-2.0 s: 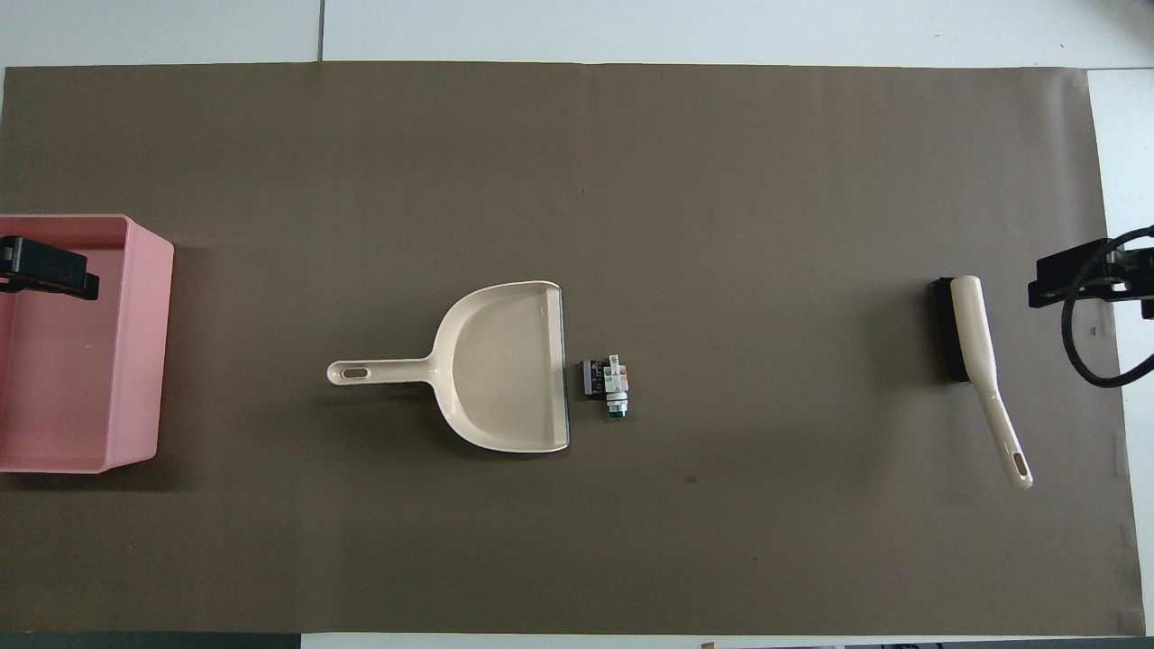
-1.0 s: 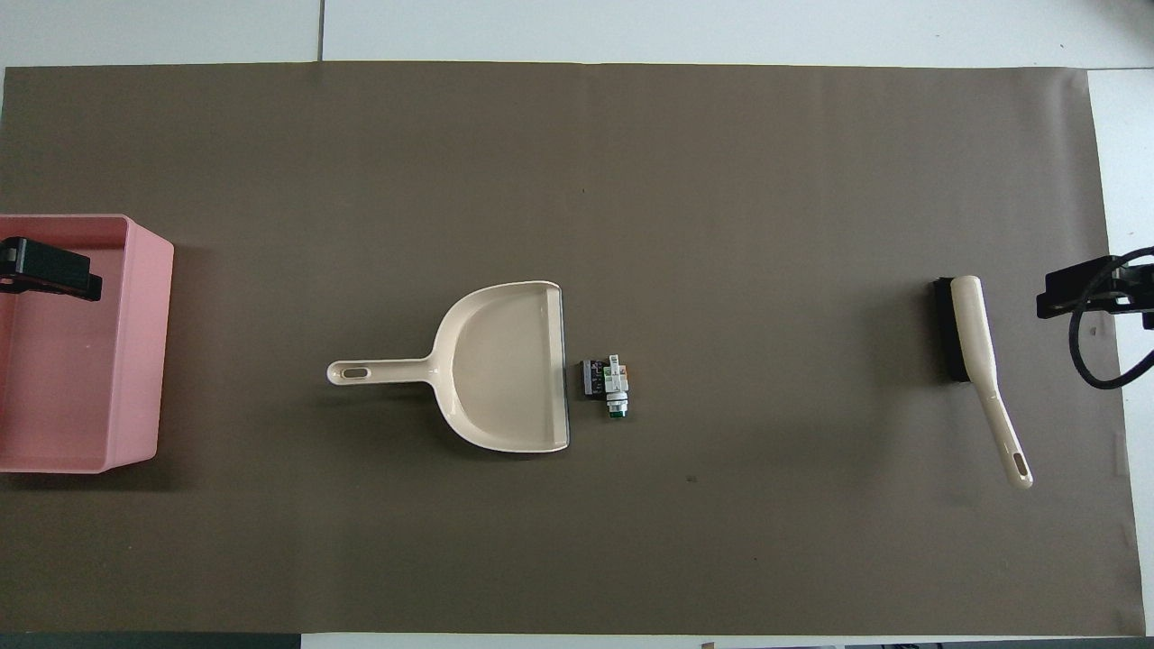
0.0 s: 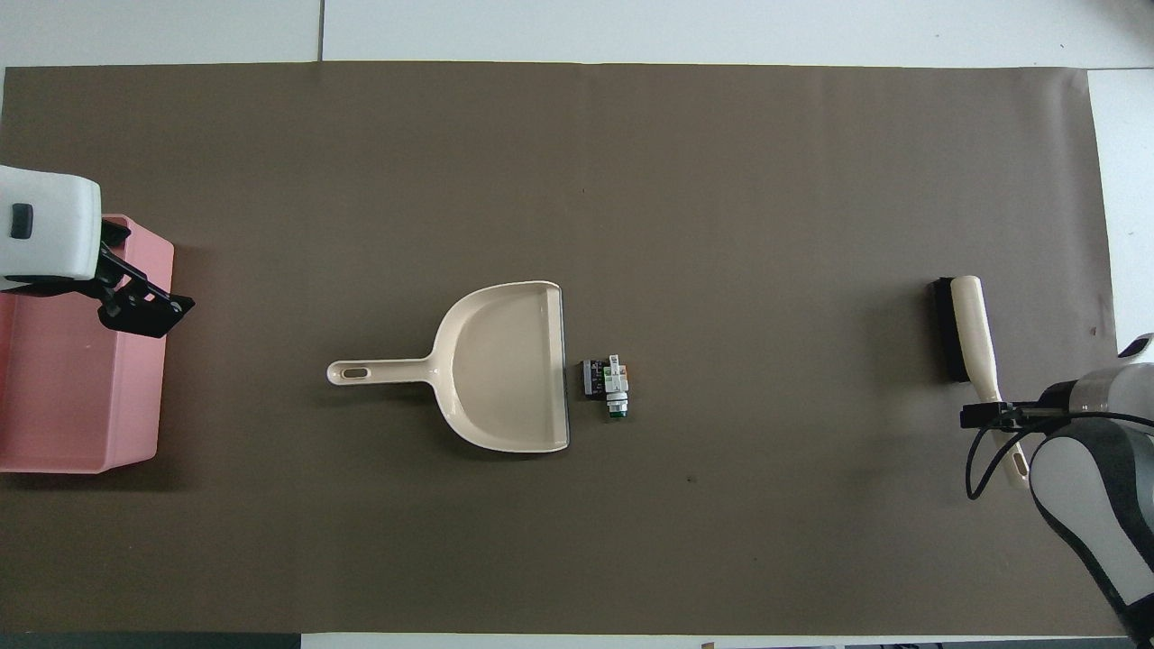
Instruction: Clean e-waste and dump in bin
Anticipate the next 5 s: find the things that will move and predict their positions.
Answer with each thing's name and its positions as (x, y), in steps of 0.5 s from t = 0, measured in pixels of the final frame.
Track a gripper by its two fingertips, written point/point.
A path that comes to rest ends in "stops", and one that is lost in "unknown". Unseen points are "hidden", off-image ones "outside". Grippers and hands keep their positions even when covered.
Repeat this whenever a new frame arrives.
beige hand brush: (975, 361) (975, 361) (975, 361) (982, 360) (967, 358) (878, 356) (774, 387) (706, 405) (639, 411) (560, 426) (549, 413)
black capacitor: (593, 377) (593, 377) (593, 377) (593, 377) (593, 377) (593, 377) (593, 377) (593, 377) (567, 379) (509, 377) (458, 354)
white switch with green button: (617, 386) (617, 386) (617, 386) (617, 386) (617, 386) (617, 386) (617, 386) (617, 386) (591, 392) (534, 404) (482, 403)
robot's left gripper: (176, 301)/(112, 239) (245, 351)/(224, 273) (346, 394)/(337, 324) (393, 415)/(387, 349) (400, 404)/(392, 360) (394, 389)/(390, 366) (374, 374)/(374, 350) (373, 384)/(374, 361) (381, 389)/(381, 366) (385, 391)/(385, 368) (392, 381)/(392, 359)
robot's right gripper: (1037, 419)/(969, 416) (1030, 423)/(964, 420) (1030, 425)/(976, 423) (1011, 427)/(987, 427) (1016, 419)/(996, 419) (903, 419)/(882, 419) (784, 462)/(764, 464) (729, 470)/(710, 475) (680, 467)/(662, 472) (572, 503)/(554, 506) (565, 491)/(545, 494)

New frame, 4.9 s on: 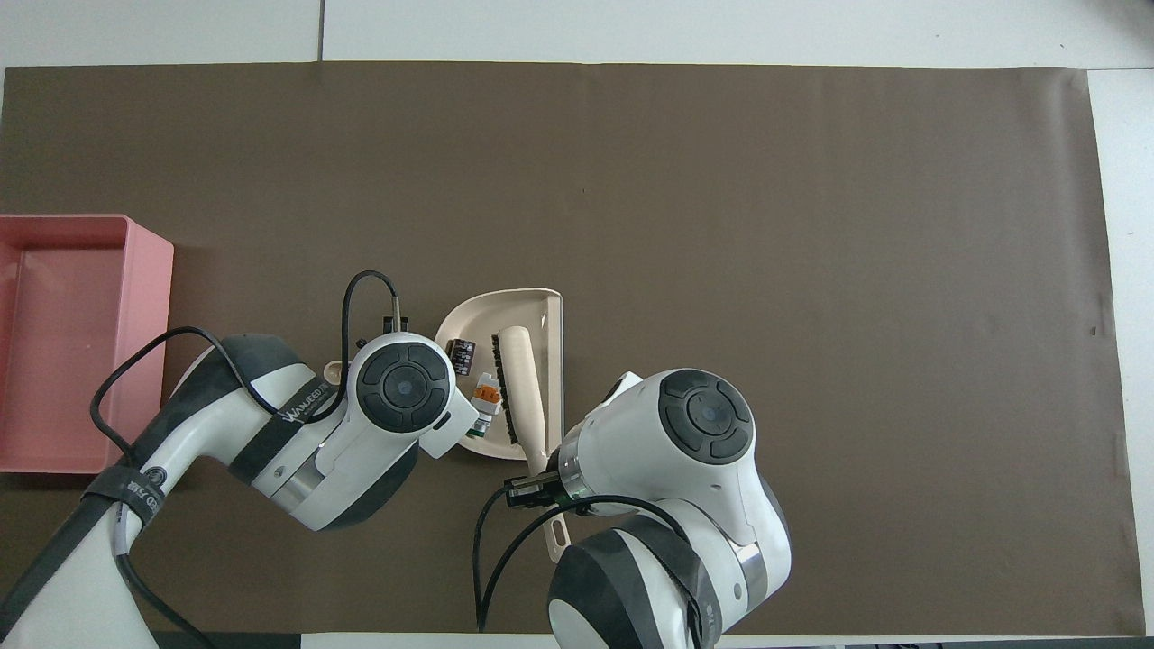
beige dustpan: (480, 373) (467, 360) (394, 331) (225, 298) (49, 284) (0, 310) (4, 314) hidden hidden hidden (242, 342)
beige hand brush: (525, 420) (749, 353) (949, 328) (974, 345) (981, 353) stops
black capacitor: (460, 355) (444, 346) (373, 317) (205, 285) (31, 270) hidden hidden (106, 317) (112, 334) hidden hidden
white switch with green button: (483, 404) (470, 395) (402, 367) (235, 337) (60, 324) hidden hidden (72, 373) (101, 393) stops
robot's left gripper: (391, 383)/(391, 360) (385, 379)/(385, 357) (296, 349)/(295, 325) (116, 328)/(112, 301) outside outside outside outside outside outside (144, 346)/(147, 320)
robot's right gripper: (556, 494)/(536, 497) (757, 432)/(734, 432) (992, 400)/(970, 401) (1020, 409)/(1000, 410) (1008, 418)/(990, 420) (1008, 418)/(988, 419) (1090, 360)/(1015, 366) outside/(1085, 305) outside/(1082, 300) outside/(1071, 299) outside/(1068, 298)

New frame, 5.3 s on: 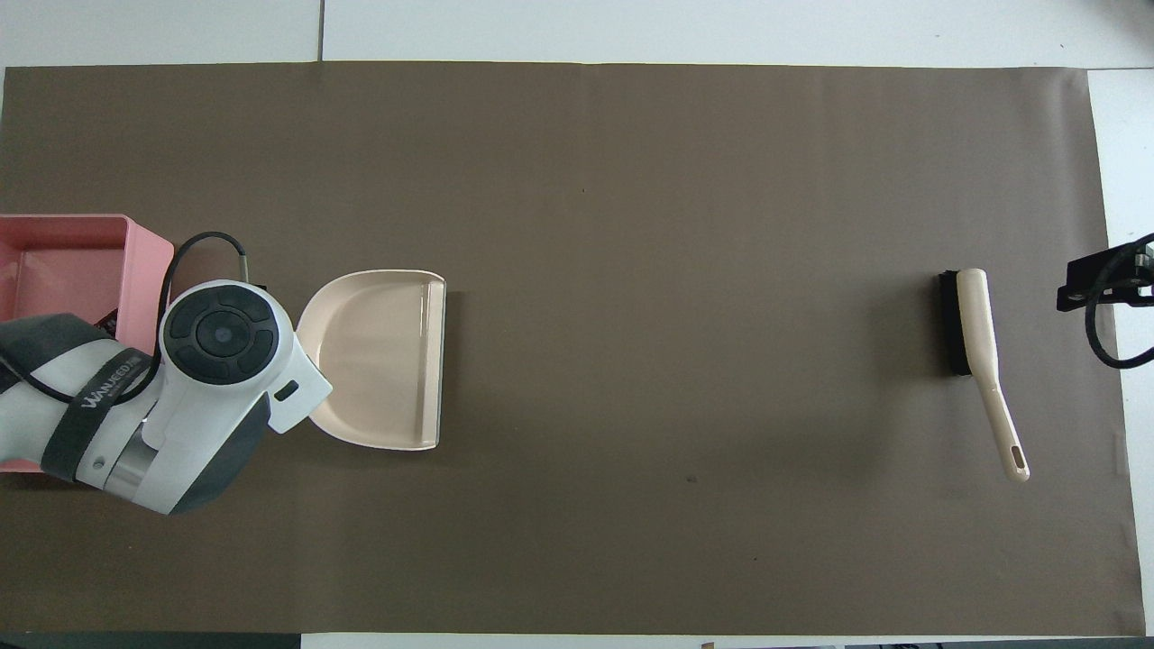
robot's left gripper: (250, 361)/(252, 337) (280, 362)/(282, 339) (271, 375)/(270, 322) (163, 398)/(123, 331) (158, 389)/(82, 366) (103, 315)/(14, 312) (62, 296)/outside (82, 296)/outside (78, 304)/outside stops

